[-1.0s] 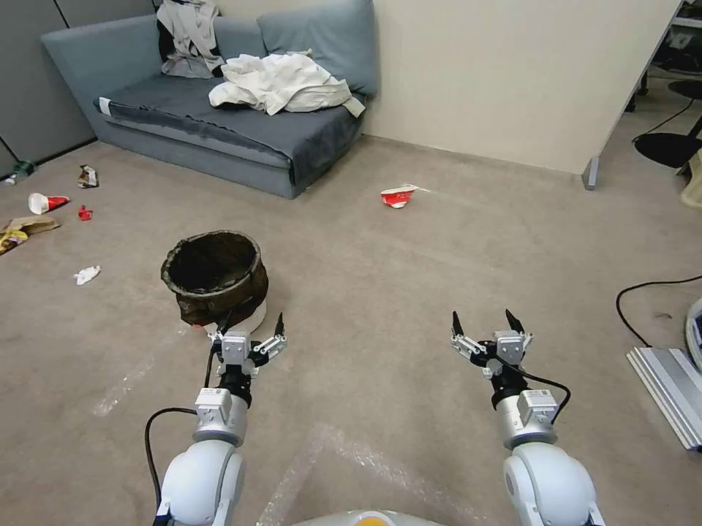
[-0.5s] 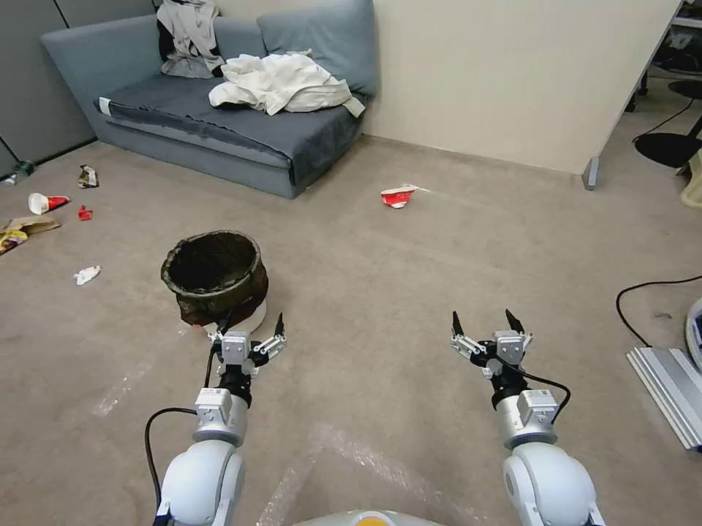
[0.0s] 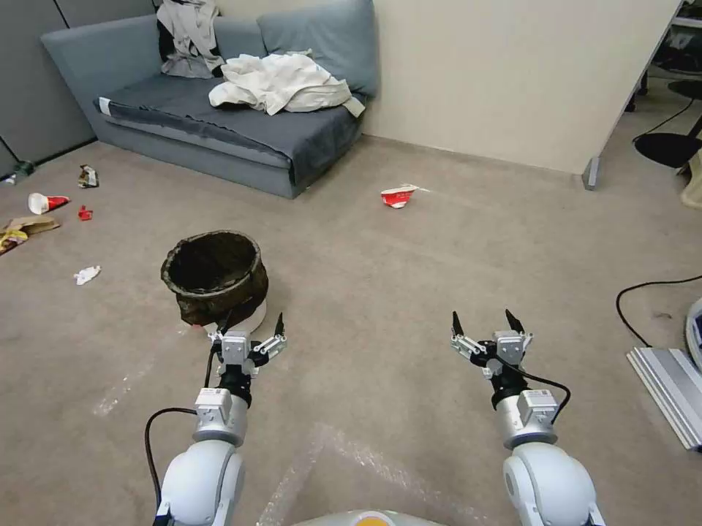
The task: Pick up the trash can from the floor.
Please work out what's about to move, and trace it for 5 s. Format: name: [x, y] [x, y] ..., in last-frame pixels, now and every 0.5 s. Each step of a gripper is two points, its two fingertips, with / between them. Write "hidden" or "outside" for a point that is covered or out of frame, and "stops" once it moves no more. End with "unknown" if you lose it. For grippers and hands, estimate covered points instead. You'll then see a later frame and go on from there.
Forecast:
trash can with black liner: [217, 283] [217, 283] [217, 283] [217, 283] [221, 282] [246, 275] [289, 266] [295, 266] [294, 273] [288, 292] [283, 318]
robot's left gripper: [233, 311]/[283, 313] [204, 312]/[264, 313] [162, 337]/[233, 338] [167, 340]/[235, 341] [182, 342]/[248, 347] [182, 345]/[248, 350] [178, 348]/[245, 351] [169, 349]/[237, 350] stops
robot's right gripper: [506, 307]/[454, 309] [498, 305]/[440, 303] [510, 304]/[449, 300] [523, 302]/[461, 297] [538, 305]/[475, 300] [535, 306]/[473, 301] [533, 309]/[471, 303] [526, 312]/[465, 306] stops

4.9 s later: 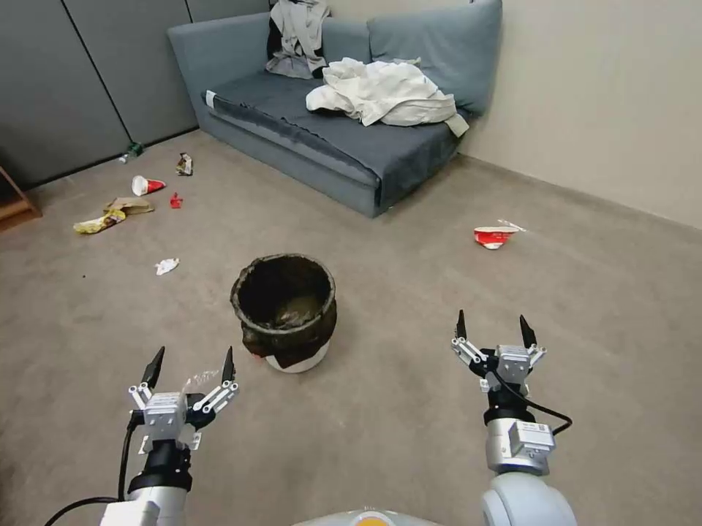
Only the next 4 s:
trash can with black liner: [284, 312] [279, 339] [279, 339] [279, 339] [279, 339] [279, 339] [280, 339] [284, 336] [293, 331]
robot's left gripper: [165, 348]/[234, 347] [164, 341]/[231, 338] [177, 316]/[233, 309] [195, 308]/[243, 302] [209, 315]/[254, 308] [212, 325]/[254, 318] [227, 327]/[248, 322] [237, 322]/[239, 322] [243, 298]/[243, 298]
robot's right gripper: [521, 313]/[462, 308] [519, 312]/[460, 307] [516, 314]/[458, 308] [518, 320]/[461, 313] [510, 327]/[455, 321] [503, 328]/[449, 323] stops

